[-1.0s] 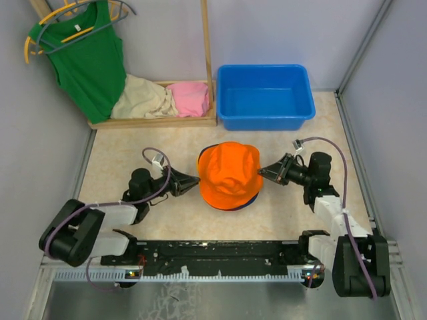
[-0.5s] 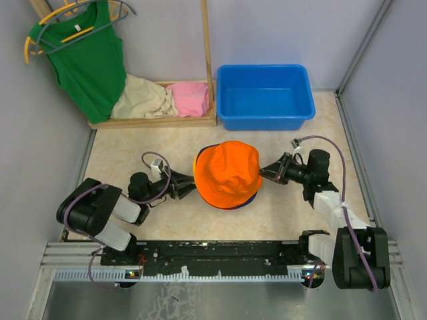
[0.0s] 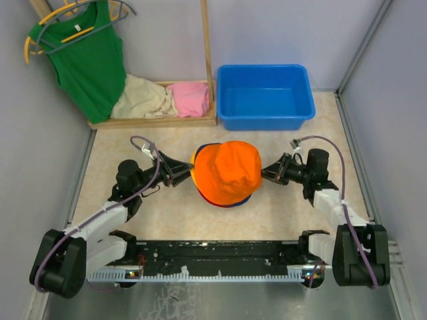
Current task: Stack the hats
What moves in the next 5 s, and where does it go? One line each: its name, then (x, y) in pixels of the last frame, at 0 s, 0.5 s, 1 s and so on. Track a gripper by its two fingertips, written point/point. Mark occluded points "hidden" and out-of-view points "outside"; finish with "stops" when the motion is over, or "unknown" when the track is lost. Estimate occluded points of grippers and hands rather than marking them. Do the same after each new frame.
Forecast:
robot's left gripper: (192, 172)/(193, 165) (193, 177)/(194, 170) (195, 172)/(196, 165) (204, 169)/(204, 166) (200, 168)/(200, 168) (200, 173)/(200, 173) (200, 173)/(200, 173) (201, 174)/(201, 174) (201, 174)/(201, 174) (198, 175)/(198, 172) (185, 174)/(184, 170)
robot's right gripper: (257, 173)/(258, 173) (256, 173)/(256, 173) (254, 173)/(254, 173) (254, 172)/(254, 173) (255, 170)/(255, 170) (254, 164)/(254, 164) (252, 167)/(252, 167) (253, 170)/(253, 170) (251, 170)/(251, 170) (257, 169)/(257, 169) (257, 170)/(258, 170)

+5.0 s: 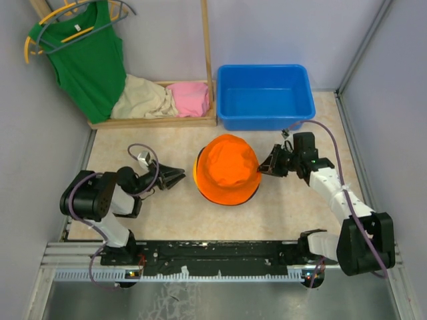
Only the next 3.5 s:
robot's left gripper: (185, 174)/(184, 170) (180, 176)/(180, 172) (149, 154)/(160, 146) (135, 162)/(155, 160) (134, 165)/(154, 166) (133, 151)/(153, 152) stops
robot's right gripper: (257, 170)/(258, 170) (255, 162)/(266, 167) (261, 159)/(280, 165) (264, 168)/(284, 173) (274, 170)/(296, 176) (286, 161)/(307, 167) (286, 159)/(308, 161) (286, 153)/(309, 155)

